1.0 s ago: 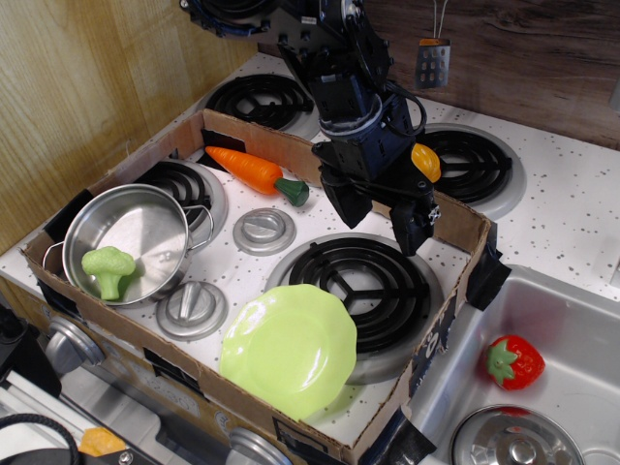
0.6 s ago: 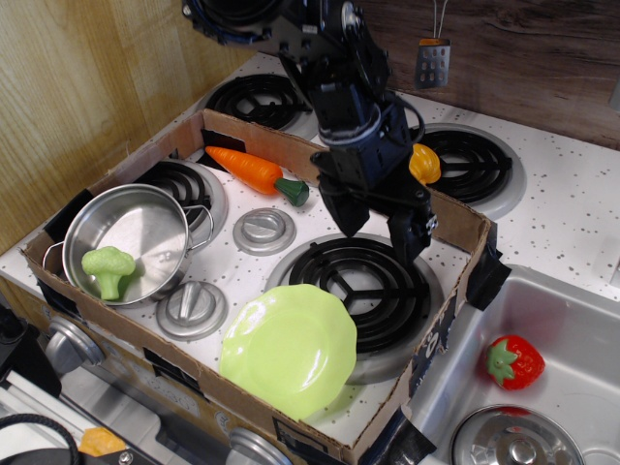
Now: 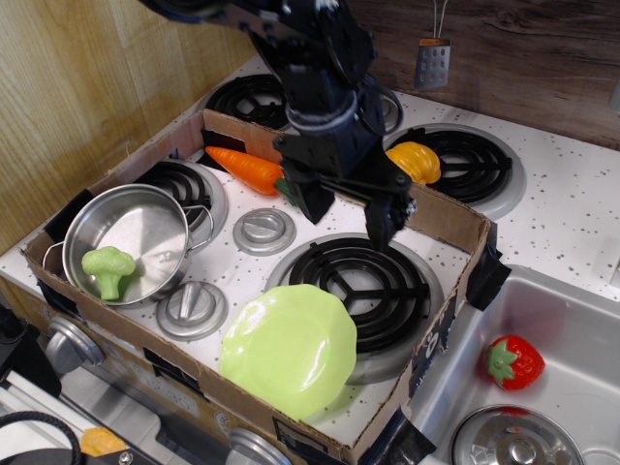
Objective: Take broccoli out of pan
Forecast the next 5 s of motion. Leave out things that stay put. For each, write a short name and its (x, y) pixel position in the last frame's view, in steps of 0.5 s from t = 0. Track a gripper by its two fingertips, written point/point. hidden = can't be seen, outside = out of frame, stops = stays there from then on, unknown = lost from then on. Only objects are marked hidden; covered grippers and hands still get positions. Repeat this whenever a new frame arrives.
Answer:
green toy broccoli: (108, 269) (108, 269) (108, 269) (108, 269) (108, 269) (108, 270) (106, 275) (103, 279) (105, 254) (120, 199) (199, 179)
black robot gripper: (315, 222)/(381, 250) (216, 188)/(284, 216) (125, 203)/(193, 233) (101, 235)/(167, 264) (93, 235)/(154, 262) (87, 248)/(144, 272) (87, 261)/(139, 283) (87, 274)/(133, 294) (93, 258)/(138, 277) (109, 205)/(155, 225) (182, 185)/(232, 205)

